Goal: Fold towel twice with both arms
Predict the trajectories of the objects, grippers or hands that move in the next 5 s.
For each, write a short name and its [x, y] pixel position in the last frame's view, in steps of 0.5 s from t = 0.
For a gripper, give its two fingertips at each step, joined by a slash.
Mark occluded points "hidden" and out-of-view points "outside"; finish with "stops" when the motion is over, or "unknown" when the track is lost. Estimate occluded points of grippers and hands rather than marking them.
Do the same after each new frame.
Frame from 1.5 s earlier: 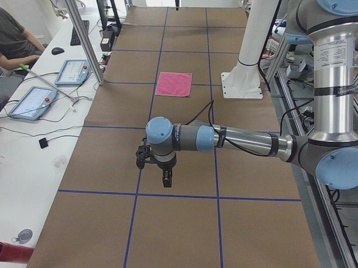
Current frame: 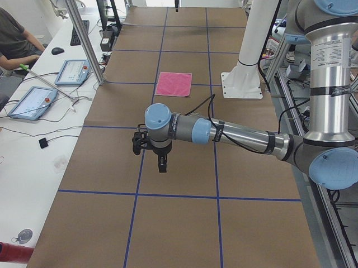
robot's left gripper: [163, 170]/[164, 151] [163, 146]/[161, 130] [165, 125]/[162, 111] [169, 111]/[165, 98] [170, 107]/[166, 95] [170, 106]/[166, 95] [171, 105]/[167, 93] stops
robot's right gripper: [178, 13]/[178, 9] [177, 15]/[177, 11] [174, 24]/[175, 21] [171, 43]/[174, 40] [174, 62]/[179, 59] [180, 70]/[186, 66] [186, 75]/[192, 72] [188, 77]/[191, 75] stops

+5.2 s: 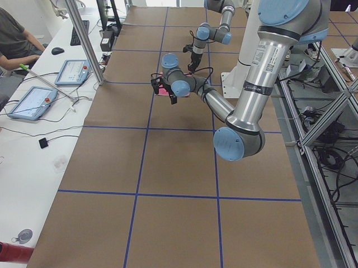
robot's left gripper: [173, 104]/[168, 92] [173, 103]/[168, 92] [173, 103]/[168, 91] [172, 101]/[167, 89] [175, 96]/[170, 85] [181, 93]/[176, 82] [187, 92]/[182, 82] [193, 94]/[189, 85] [194, 96]/[191, 88] stops

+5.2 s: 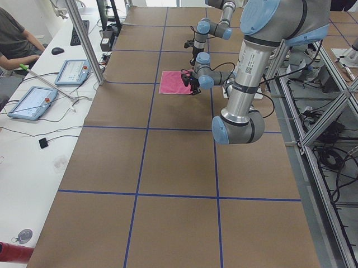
pink and grey towel: [177, 83] [177, 83] [177, 83] [177, 82] [178, 81] [175, 81] [171, 82] stops
robot's left gripper: [193, 95]/[191, 91] [193, 94]/[192, 92] [193, 94]/[192, 92] [192, 91]/[192, 91] [193, 86]/[193, 86] [189, 81]/[189, 81] [172, 81]/[172, 81] [165, 85]/[165, 85] [163, 88]/[163, 88] [164, 90]/[162, 87] [165, 90]/[159, 80]
robot's right gripper: [194, 70]/[194, 70] [194, 70]/[194, 70] [194, 70]/[194, 70] [193, 70]/[193, 70] [194, 69]/[194, 69] [189, 66]/[189, 66] [176, 66]/[176, 66] [168, 68]/[168, 68] [166, 68]/[166, 68] [163, 69]/[167, 68] [161, 68]/[170, 66]

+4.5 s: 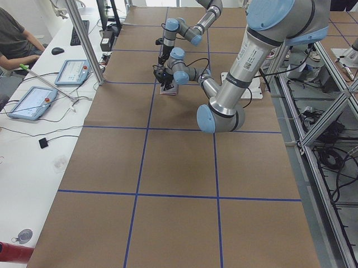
pink and grey towel: [169, 83] [169, 83] [169, 83] [169, 83] [169, 83] [169, 83] [169, 83] [170, 83] [173, 83] [179, 83] [184, 82]
robot's left gripper: [164, 90]/[162, 87] [165, 90]/[159, 80] [163, 88]/[157, 78] [163, 88]/[157, 78] [164, 88]/[157, 78] [164, 88]/[158, 78] [164, 88]/[158, 78] [164, 88]/[158, 78] [164, 86]/[158, 76] [166, 85]/[159, 74] [167, 86]/[161, 75]
robot's right gripper: [162, 69]/[168, 68] [161, 69]/[170, 66] [168, 71]/[178, 69] [172, 73]/[180, 71] [173, 73]/[180, 72] [174, 73]/[180, 72] [175, 73]/[179, 72] [177, 72]/[177, 72] [180, 71]/[180, 71] [194, 72]/[194, 72] [200, 75]/[200, 75]

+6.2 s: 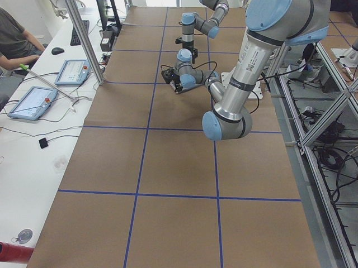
pink and grey towel: [186, 82] [186, 82] [186, 82] [186, 82] [186, 82] [183, 82] [180, 82] [177, 83] [175, 84] stops
robot's left gripper: [176, 92]/[170, 82] [180, 93]/[176, 85] [180, 94]/[177, 88] [179, 94]/[177, 90] [178, 92]/[178, 92] [174, 90]/[174, 90] [162, 85]/[162, 85] [156, 85]/[155, 80] [163, 87]/[159, 76] [177, 91]/[171, 80] [189, 92]/[182, 82]
robot's right gripper: [182, 67]/[192, 64] [174, 61]/[184, 58] [173, 60]/[182, 57] [173, 60]/[182, 57] [173, 60]/[182, 57] [173, 59]/[182, 57] [172, 58]/[181, 56] stops

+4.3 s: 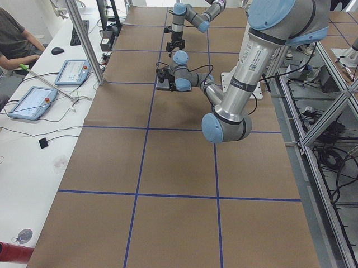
robot's left gripper: [169, 90]/[165, 78] [185, 91]/[179, 81] [191, 92]/[185, 82] [193, 92]/[187, 82] [192, 91]/[187, 82] [191, 91]/[187, 84] [191, 92]/[187, 85] [190, 91]/[187, 86] [189, 90]/[187, 87] [190, 92]/[187, 86] [191, 93]/[186, 85]

